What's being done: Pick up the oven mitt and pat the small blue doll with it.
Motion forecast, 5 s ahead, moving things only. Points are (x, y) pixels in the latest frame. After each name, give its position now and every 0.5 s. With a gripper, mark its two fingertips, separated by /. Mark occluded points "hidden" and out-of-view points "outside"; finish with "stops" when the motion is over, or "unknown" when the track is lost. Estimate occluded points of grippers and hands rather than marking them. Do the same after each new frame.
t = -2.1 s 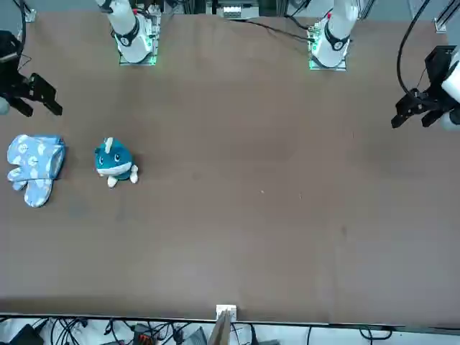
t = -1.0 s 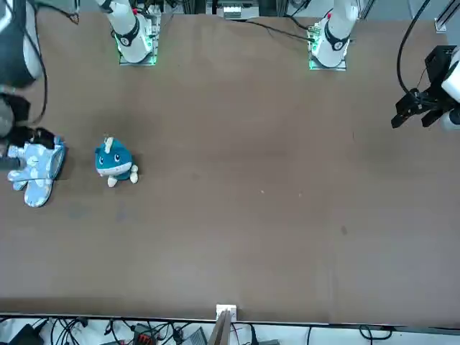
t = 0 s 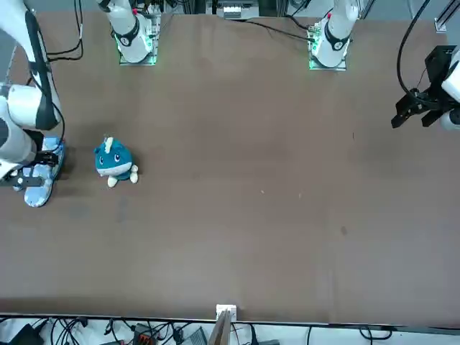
blue patterned oven mitt: (35, 158) (35, 158) (35, 158) (35, 158) (35, 158) (34, 158) (29, 158) (27, 162) (40, 159) (57, 154) (70, 159)
left gripper: (55, 165)/(30, 164) (59, 166)/(37, 165) (63, 167)/(42, 165) (63, 166)/(45, 164) (60, 164)/(49, 162) (55, 163)/(51, 162) (42, 162)/(38, 161) (29, 156)/(25, 156) (37, 150)/(33, 151) (50, 144)/(47, 145) (62, 150)/(58, 151)

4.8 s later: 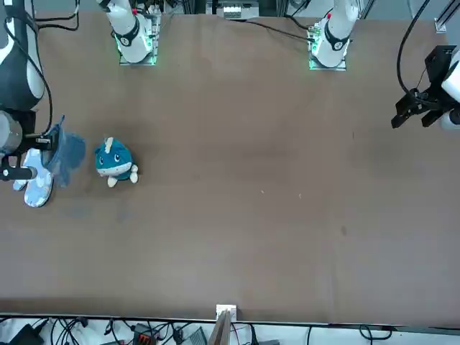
blue patterned oven mitt: (65, 155) (76, 163) (80, 165) (78, 161) (76, 157) (77, 153) (84, 165) (80, 180) (36, 170) (3, 165) (1, 158)
left gripper: (57, 144)/(53, 145) (67, 156)/(64, 157) (71, 161)/(68, 161) (68, 158)/(65, 159) (65, 156)/(62, 156) (73, 157)/(69, 157) (78, 167)/(75, 167) (72, 178)/(68, 178) (33, 170)/(30, 170) (3, 162)/(0, 162) outside

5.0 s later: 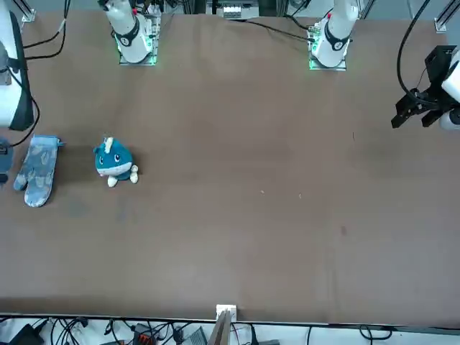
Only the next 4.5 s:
blue patterned oven mitt: (1, 158) (14, 157) (29, 160) stops
left gripper: outside (24, 158)/(20, 159) (48, 157)/(44, 158) (57, 158)/(50, 160) (65, 164)/(48, 168) (62, 170)/(38, 173) (54, 166)/(25, 167) (53, 150)/(22, 151) (54, 130)/(22, 132) (58, 122)/(27, 123)

